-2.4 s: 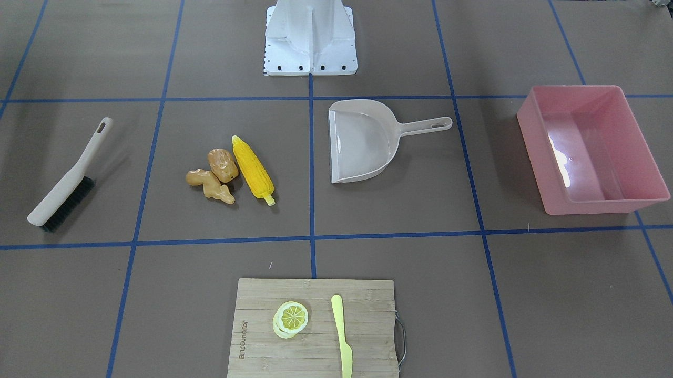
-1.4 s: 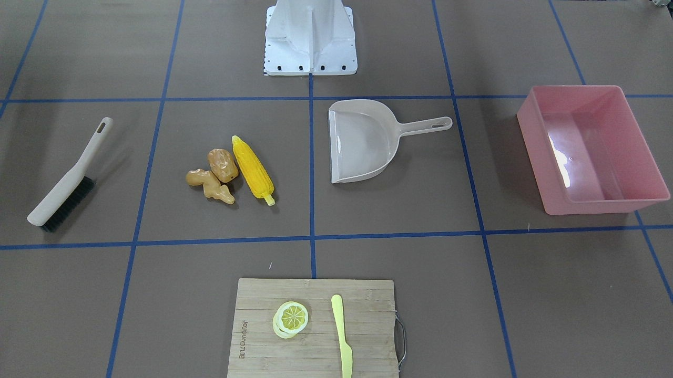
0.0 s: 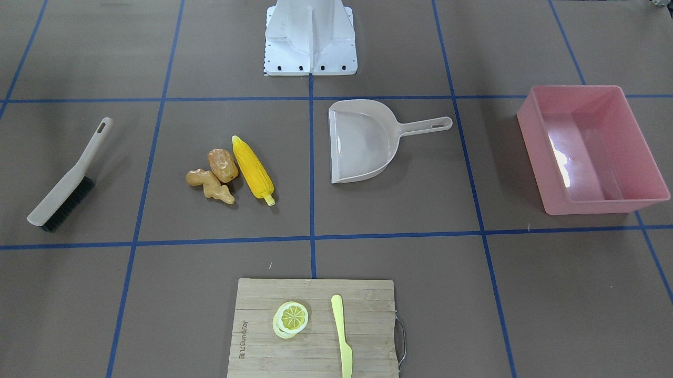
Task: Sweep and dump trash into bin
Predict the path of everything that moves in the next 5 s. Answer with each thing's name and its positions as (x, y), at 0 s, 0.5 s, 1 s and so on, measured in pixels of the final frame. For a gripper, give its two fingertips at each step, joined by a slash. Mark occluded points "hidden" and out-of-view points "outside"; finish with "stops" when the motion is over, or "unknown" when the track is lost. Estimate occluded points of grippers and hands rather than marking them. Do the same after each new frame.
white hand brush with dark bristles: (68, 185) (68, 185) (68, 185) (68, 185) (68, 185) (68, 185) (68, 185) (56, 179) (39, 172) (44, 167) (52, 162)
robot's left gripper: outside outside outside (648, 106)/(594, 83) (517, 98)/(488, 67) (453, 133)/(436, 101) (430, 134)/(418, 102) (419, 139)/(410, 108) (419, 145)/(410, 115) (419, 147)/(411, 118) (415, 133)/(415, 132)
robot's right gripper: outside (47, 135)/(11, 118) (82, 148)/(46, 131) (92, 159)/(56, 143) (98, 166)/(67, 150) (97, 162)/(76, 151) (94, 158)/(84, 154) (82, 156)/(72, 152) (63, 140)/(53, 137) (55, 138)/(45, 135) (52, 130)/(42, 129)

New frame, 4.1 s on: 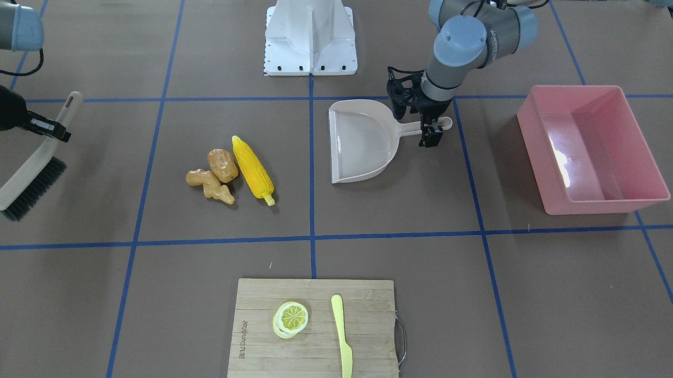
white hand brush with dark bristles: (37, 171) (45, 166) (54, 161) (72, 158) (117, 158) (149, 157) (158, 152) (171, 148) (202, 148) (234, 146) (269, 139)
white dustpan: (369, 139) (369, 139) (369, 140) (363, 144) (339, 156) (323, 163) (320, 162) stops
yellow corn cob: (253, 170) (253, 170) (253, 170) (253, 170) (253, 170) (253, 170) (253, 170) (256, 169) (267, 165) (283, 158) (310, 146)
brown potato: (223, 165) (223, 165) (223, 165) (223, 165) (223, 165) (223, 165) (223, 165) (226, 164) (241, 162) (261, 160) (293, 158)
tan ginger root: (210, 186) (210, 186) (210, 186) (210, 186) (210, 186) (210, 186) (210, 186) (214, 188) (231, 200) (243, 208) (245, 208)
robot's left gripper: (419, 146)/(410, 116) (419, 146)/(411, 118) (415, 132)/(415, 132) (411, 129)/(411, 128) (386, 140)/(386, 139) (371, 150)/(371, 150) (367, 149)/(367, 149) stops
robot's right gripper: (63, 138)/(53, 135) (53, 138)/(43, 135) (56, 129)/(47, 129) (99, 113)/(90, 115) (151, 110)/(143, 113) (146, 126)/(140, 131) (149, 120)/(144, 125) (167, 114)/(161, 120) (195, 118)/(189, 123) (225, 115)/(219, 120) (263, 108)/(256, 113)

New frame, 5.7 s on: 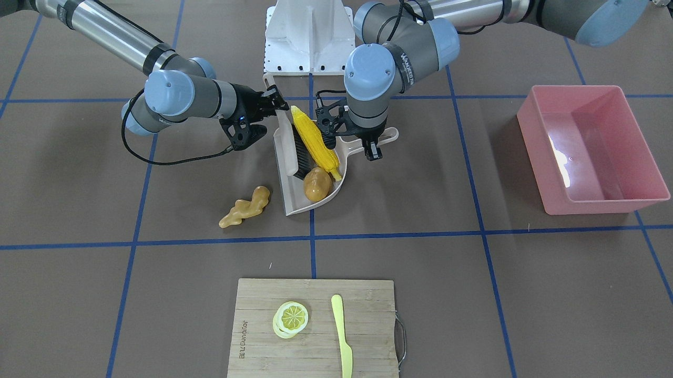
white hand brush with dark bristles: (290, 139) (269, 150) (243, 163) (214, 178) (185, 192) (203, 189) (224, 185) (248, 177) (272, 168) (281, 165) (258, 173)
white dustpan: (316, 162) (315, 163) (315, 166) (316, 169) (317, 172) (318, 172) (318, 172) (318, 172) (318, 172) (317, 173) (314, 176)
yellow corn cob: (314, 142) (304, 154) (301, 160) (302, 162) (304, 164) stops
brown potato: (318, 185) (300, 187) (296, 190) (300, 194) (304, 197) (304, 198) (304, 198) (309, 198) (313, 198) stops
tan ginger root: (246, 208) (246, 208) (246, 208) (246, 208) (246, 208) (249, 208) (252, 208) (268, 204) (284, 201) (294, 199) (290, 202)
robot's right gripper: (285, 105)/(279, 110) (267, 115)/(260, 120) (255, 119)/(248, 124) (233, 131)/(226, 135) (194, 156)/(186, 159) (205, 150)/(198, 152) (232, 150)/(224, 152) (257, 144)/(249, 147) (282, 133)/(274, 137) (294, 127)/(286, 130) (291, 124)/(284, 127)

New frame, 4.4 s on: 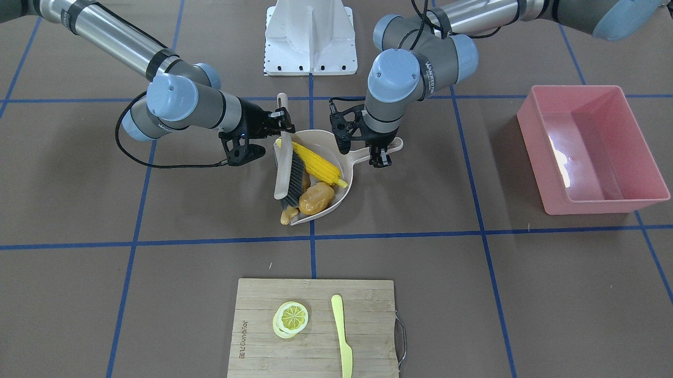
white hand brush with dark bristles: (288, 163) (265, 171) (241, 179) (217, 187) (153, 210) (114, 222) (77, 232) (41, 243) (15, 211) (7, 182) (13, 157)
white dustpan: (318, 172) (315, 175) (312, 179) (309, 182) (304, 188) (349, 186) (398, 184) (447, 181) (510, 160) (567, 133) (620, 103)
yellow corn cob: (313, 164) (309, 166) (304, 168) (300, 170) (297, 176) (337, 174) (381, 171) (425, 168) (487, 149) (550, 128) (612, 106)
brown potato: (317, 198) (317, 201) (317, 203) (318, 206) (320, 212) (372, 209) (428, 205) (485, 201) (554, 176) hidden hidden
tan ginger root: (296, 198) (291, 201) (286, 203) (282, 206) (282, 214) (333, 211) (389, 208) (445, 205) (519, 186) (586, 159) (645, 126)
robot's left gripper: (368, 159)/(368, 159) (367, 160)/(367, 159) (362, 161)/(361, 161) (359, 164)/(359, 164) (357, 168)/(357, 168) (377, 173)/(377, 173) (422, 170)/(421, 170) (480, 157)/(479, 157) (534, 130)/(534, 130) (576, 99)/(576, 99) (620, 69)/(619, 69)
robot's right gripper: (292, 128)/(285, 132) (293, 125)/(285, 128) (280, 125)/(272, 128) (232, 147)/(223, 149) (175, 170)/(167, 172) (127, 191)/(118, 193) (101, 194)/(92, 196) (61, 204)/(50, 207) (8, 168)/outside (2, 132)/outside (11, 120)/outside

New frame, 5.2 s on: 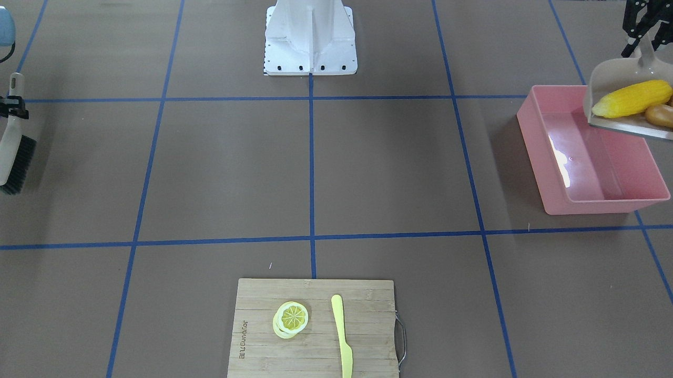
white hand brush with dark bristles: (15, 149) (25, 139) (36, 130) (41, 128) (44, 128) stops
white dustpan: (637, 92) (639, 81) (641, 70) (638, 65) (634, 61) (630, 59) (629, 61) (627, 62) (628, 62) (633, 62) (626, 88)
yellow corn cob: (633, 99) (634, 86) (634, 73) (631, 66) (626, 62) (618, 70) (601, 99) (585, 128) (575, 147) stops
brown potato: hidden hidden hidden hidden hidden (655, 78) (620, 108) (584, 137) (563, 156) stops
tan ginger root: (665, 116) (663, 104) (662, 93) (654, 93) (644, 94) (635, 104) (625, 125) (615, 146) (609, 160) stops
robot's left gripper: (629, 60)/(629, 60) (645, 43)/(645, 43) (647, 34)/(647, 34) (642, 25)/(642, 25) (646, 16)/(646, 16) (653, 6)/(653, 6) (661, 7)/(661, 7) (662, 10)/(661, 9) (664, 7)/(664, 7) outside outside
robot's right gripper: (19, 115)/(8, 116) (30, 100)/(19, 101) (38, 95)/(27, 96) (46, 96)/(36, 97) (54, 97)/(30, 100) (58, 97)/(20, 101) (11, 111)/outside outside outside outside outside

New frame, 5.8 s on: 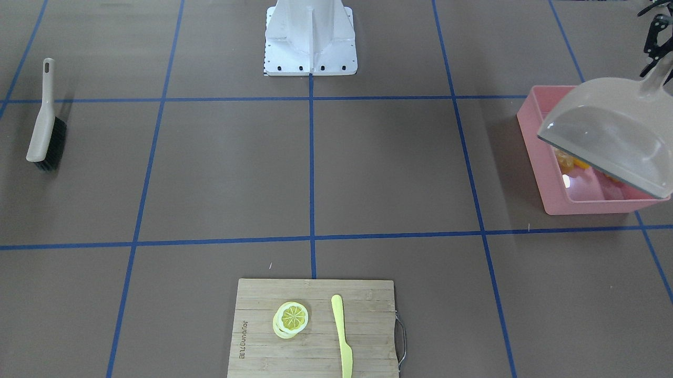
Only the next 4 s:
white dustpan: (615, 132) (539, 145) (463, 158) (407, 168) (402, 173) stops
robot's left gripper: (646, 80)/(645, 80) (560, 133)/(559, 132) (483, 155)/(483, 155) (454, 164)/(454, 164) (447, 170)/(447, 169) (450, 179)/(448, 165) (506, 201)/(489, 163) (595, 189)/(553, 157) outside/(672, 141)

